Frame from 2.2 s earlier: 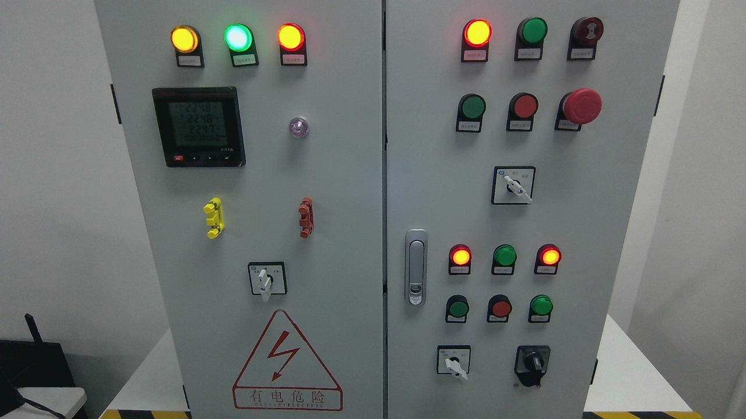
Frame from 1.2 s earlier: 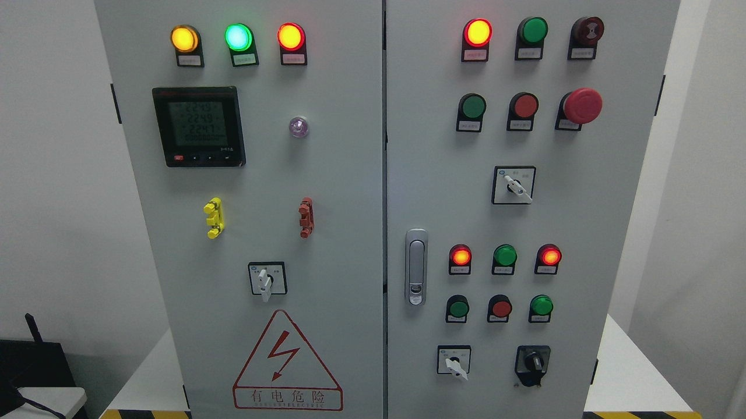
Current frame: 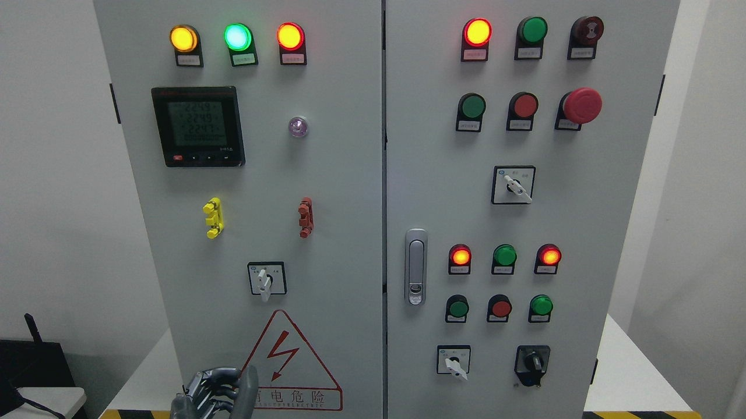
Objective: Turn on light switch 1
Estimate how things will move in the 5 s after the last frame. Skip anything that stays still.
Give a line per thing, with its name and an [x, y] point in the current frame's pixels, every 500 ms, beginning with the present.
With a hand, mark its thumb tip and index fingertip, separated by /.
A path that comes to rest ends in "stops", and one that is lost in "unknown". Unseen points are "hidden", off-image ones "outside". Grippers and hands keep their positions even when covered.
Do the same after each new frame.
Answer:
five-fingered robot hand: [252, 367]/[235, 374] [256, 342]/[242, 353] [261, 332]/[243, 341] [266, 324]/[251, 334] [268, 309]/[254, 320] [270, 295]/[255, 307] [271, 287]/[257, 300] [272, 281]/[259, 297] [274, 278]/[260, 294] stops

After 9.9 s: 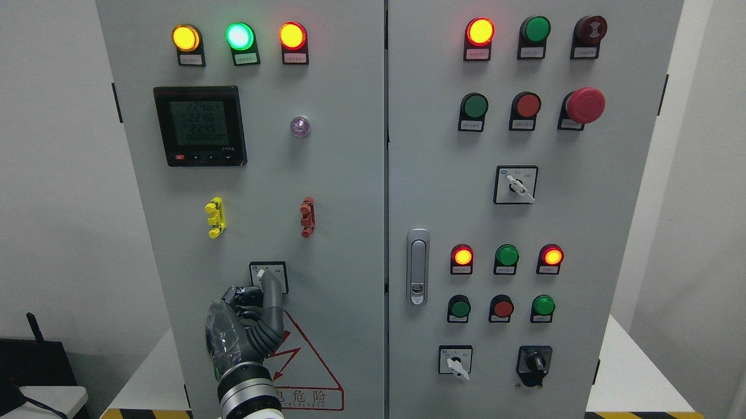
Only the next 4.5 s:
five-fingered robot hand: [269, 272]/[260, 292] [263, 273]/[257, 292] [259, 273]/[257, 292] [261, 271]/[256, 293] [265, 275]/[256, 300] [263, 292]/[254, 317] [258, 311]/[248, 333] outside outside outside

